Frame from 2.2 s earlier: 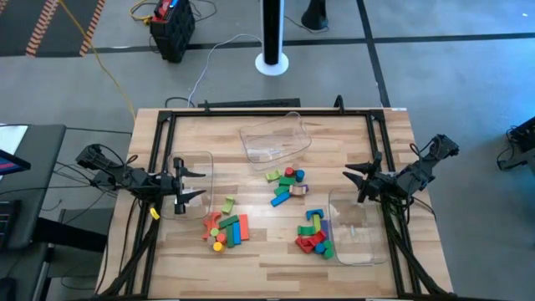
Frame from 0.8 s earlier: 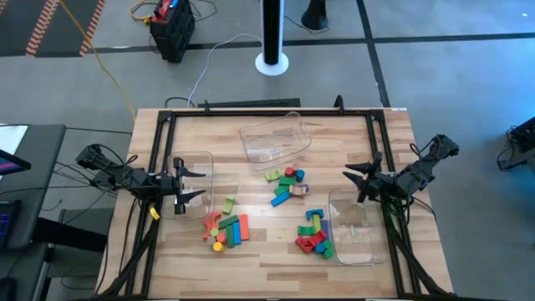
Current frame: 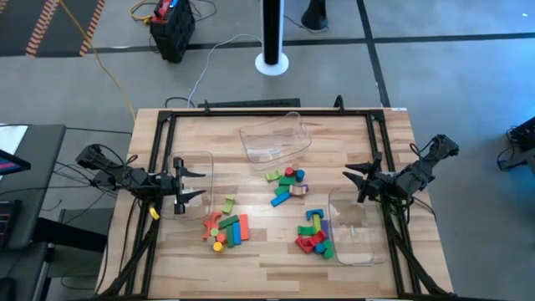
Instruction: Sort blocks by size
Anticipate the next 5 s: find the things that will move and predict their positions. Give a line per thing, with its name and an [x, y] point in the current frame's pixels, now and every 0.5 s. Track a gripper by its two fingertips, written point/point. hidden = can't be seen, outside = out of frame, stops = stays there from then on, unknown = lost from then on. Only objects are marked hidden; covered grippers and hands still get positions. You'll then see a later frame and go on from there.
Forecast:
robot's left gripper: [206, 177]/[206, 190] [205, 176]/[205, 190] [194, 164]/[195, 178] [189, 160]/[190, 175] [196, 164]/[197, 179] [223, 173]/[223, 189] [244, 195]/[240, 209] [230, 216]/[226, 228] [218, 223]/[213, 236] [212, 231]/[208, 244] [211, 251]/[207, 264]

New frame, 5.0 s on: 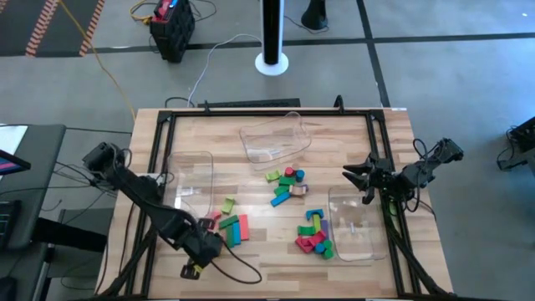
yellow cylinder block: hidden hidden hidden hidden hidden hidden hidden hidden hidden [247, 208] [261, 182]
red rectangular block: [243, 227] [243, 227] [245, 227] [250, 227] [255, 227] stops
red cylinder block: [221, 237] [221, 237] hidden hidden hidden hidden hidden [232, 223] hidden [232, 223] [232, 223]
robot's left gripper: [211, 251]/[207, 264] [212, 253]/[209, 263] [217, 246]/[214, 255] [226, 233]/[223, 242] [229, 237]/[226, 246] [232, 235]/[228, 248] [234, 237]/[230, 247] [234, 238]/[231, 245] [236, 234]/[233, 241] [251, 202]/[248, 210] [265, 173]/[263, 181]
robot's right gripper: [342, 173]/[343, 166] [341, 175]/[342, 167] [341, 176]/[342, 169] [341, 176]/[342, 169] [340, 176]/[342, 169] [340, 176]/[342, 169] [340, 176]/[342, 169] [340, 176]/[341, 169] [340, 176]/[341, 169] [342, 182]/[341, 174] [349, 168]/[349, 156]

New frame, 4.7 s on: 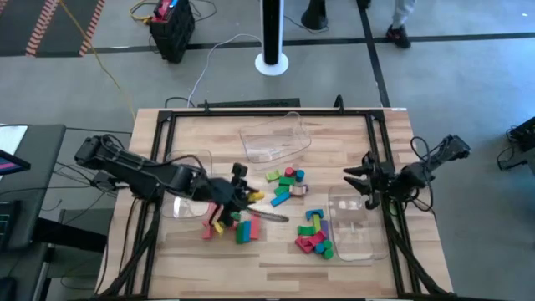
yellow cylinder block: [255, 196] [266, 172] [262, 155] [261, 150] [260, 146] stops
robot's left gripper: [259, 190]/[257, 197] [268, 166]/[266, 174] [263, 150]/[261, 158] [261, 133]/[261, 140] [263, 141]/[263, 149] [256, 147]/[253, 158] [241, 196]/[235, 206] [238, 215]/[232, 226] [250, 221]/[245, 231] [257, 210]/[251, 219] [257, 212]/[249, 219]
robot's right gripper: [343, 177]/[343, 169] [341, 163]/[343, 149] [302, 162]/[306, 145] [308, 164]/[312, 148] [311, 167]/[314, 151] [317, 176]/[318, 160] [323, 189]/[323, 173] [322, 195]/[322, 179] [319, 203]/[319, 187] [320, 210]/[319, 194] [316, 212]/[316, 196]

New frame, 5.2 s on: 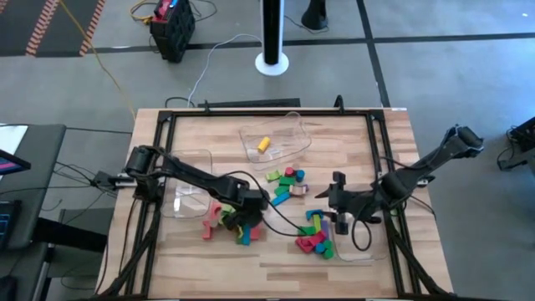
red rectangular block: [255, 227] [256, 227] [258, 227] [260, 227] [261, 227] [262, 227] [262, 225] [262, 224] [262, 224] [262, 223] [272, 200]
robot's left gripper: [258, 212]/[250, 219] [262, 211]/[252, 216] [261, 210]/[252, 215] [263, 216]/[253, 219] [262, 223]/[251, 225] [266, 226]/[255, 228] [271, 223]/[260, 227] [266, 210]/[257, 214] [264, 217]/[258, 219] [263, 215]/[261, 216] [269, 193]/[267, 195]
robot's right gripper: [315, 213]/[314, 197] [314, 213]/[314, 197] [313, 210]/[313, 195] [312, 210]/[313, 194] [311, 210]/[312, 194] [309, 206]/[310, 190] [309, 206]/[310, 190] [309, 206]/[310, 191] [310, 206]/[310, 191] [310, 207]/[311, 191] [312, 198]/[314, 183]

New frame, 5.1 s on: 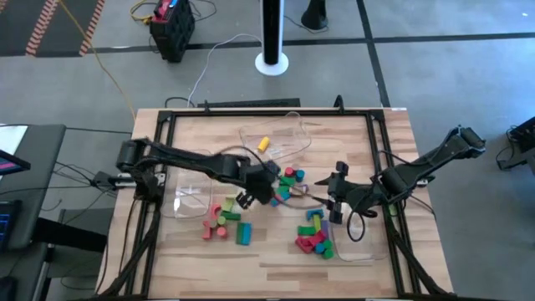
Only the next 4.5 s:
red rectangular block: [274, 195] [283, 186] [285, 186] [286, 184] [289, 184] [309, 191] [340, 202] hidden hidden hidden
robot's left gripper: [272, 187]/[270, 189] [279, 183]/[278, 186] [281, 182]/[280, 185] [282, 181]/[281, 183] [281, 179]/[279, 184] [273, 166]/[269, 177] [249, 176]/[245, 188] [251, 192]/[246, 202] stops
robot's right gripper: [312, 198]/[314, 183] [298, 202]/[300, 186] [285, 193]/[289, 178] [287, 188]/[289, 180] [289, 187]/[290, 182] [310, 191]/[311, 186] [343, 204]/[345, 199] [359, 209]/[361, 204] [358, 215]/[360, 210] [358, 217]/[362, 207]

